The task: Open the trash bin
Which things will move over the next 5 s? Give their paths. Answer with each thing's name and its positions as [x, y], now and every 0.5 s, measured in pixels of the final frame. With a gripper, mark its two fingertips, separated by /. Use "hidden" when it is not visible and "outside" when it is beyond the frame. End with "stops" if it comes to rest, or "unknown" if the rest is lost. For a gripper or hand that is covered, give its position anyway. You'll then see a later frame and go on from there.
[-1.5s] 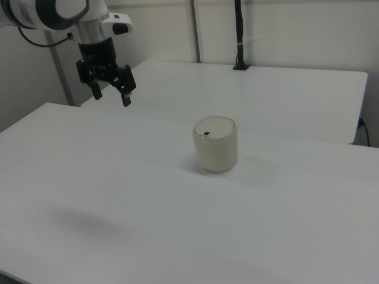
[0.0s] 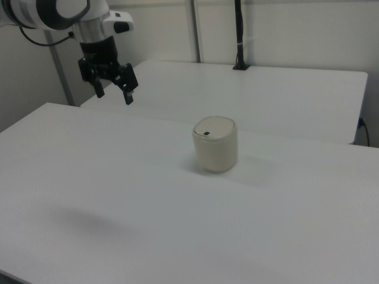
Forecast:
cream trash bin lid: [214, 127] [214, 127] [214, 127] [214, 127] [214, 127] [214, 127] [214, 127] [216, 120] [218, 113] [220, 106] [220, 106]
gripper: [129, 103]/[103, 97] [165, 82]/[140, 77] [188, 88]/[169, 82] [198, 112]/[194, 110] [204, 122]/[204, 122] [211, 130]/[210, 129] [212, 132]/[211, 132] [210, 100]/[208, 99] [194, 93]/[186, 86] [172, 97]/[159, 85] [153, 104]/[133, 97]

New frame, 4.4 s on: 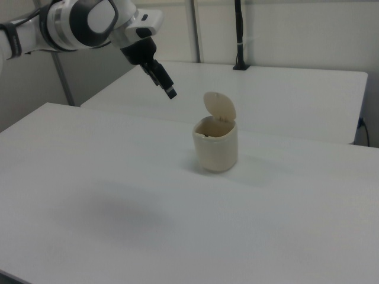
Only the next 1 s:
gripper: [174, 95]/[161, 84] [155, 104]/[136, 96] [149, 106]/[124, 103]

